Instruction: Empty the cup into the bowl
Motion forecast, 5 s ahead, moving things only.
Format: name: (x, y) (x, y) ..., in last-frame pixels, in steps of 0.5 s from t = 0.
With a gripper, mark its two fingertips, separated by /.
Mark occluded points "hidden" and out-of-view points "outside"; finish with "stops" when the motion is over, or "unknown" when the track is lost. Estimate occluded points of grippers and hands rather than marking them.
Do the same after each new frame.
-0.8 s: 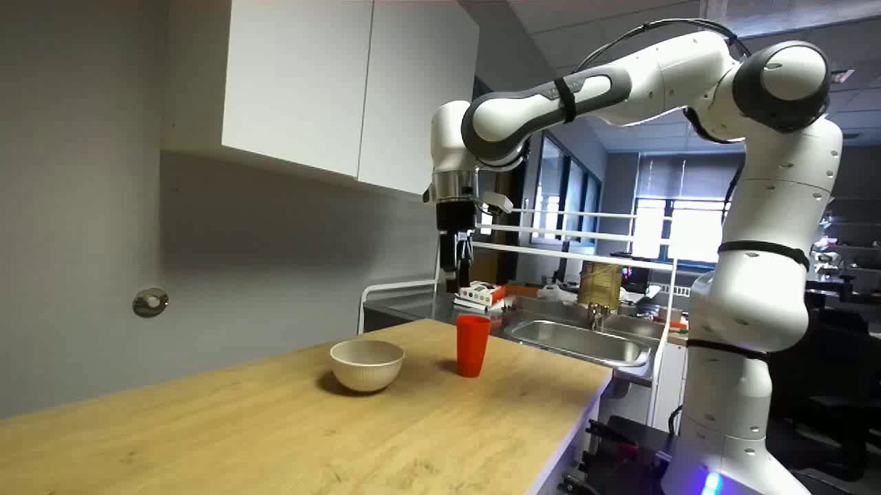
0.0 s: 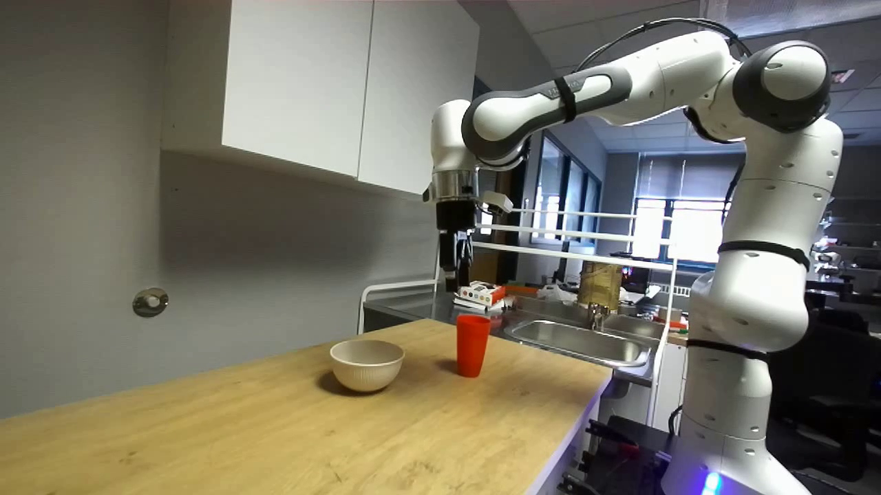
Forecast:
gripper: (463, 285)/(452, 291) (463, 287)/(452, 293) (467, 293)/(452, 297) (481, 306)/(461, 306) (492, 321)/(470, 319) (497, 336)/(475, 332) (491, 325)/(470, 318) (495, 315)/(474, 307) (501, 319)/(479, 312) (500, 328)/(476, 321) (499, 336)/(477, 331)

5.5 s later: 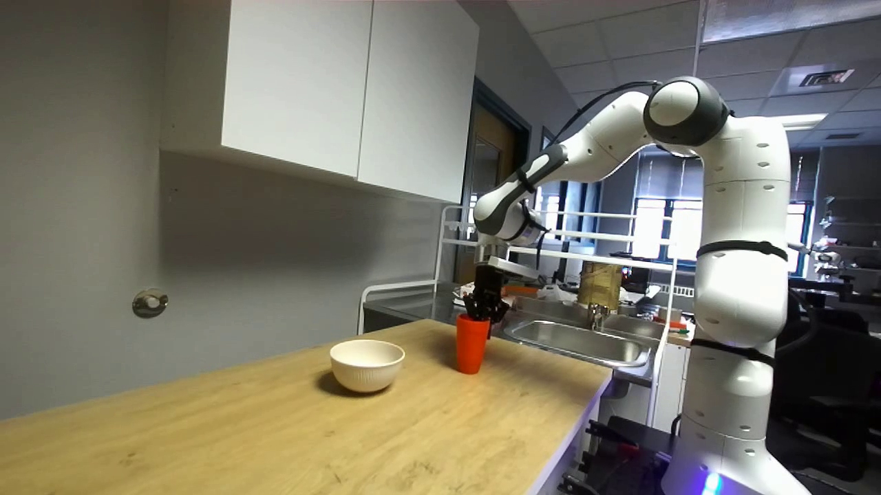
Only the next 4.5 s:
red plastic cup: (471, 344) (454, 332) (440, 303) (424, 300) (409, 302) (395, 302) (390, 290) (393, 277) (395, 270) (394, 265)
gripper: (486, 337)/(479, 337) (467, 321)/(465, 321) (453, 290)/(451, 290) (444, 284)/(442, 285) (424, 287)/(423, 288) (401, 283)/(400, 284) (394, 271)/(393, 273) (397, 259)/(396, 261) (394, 255)/(393, 256) (392, 249)/(391, 251)

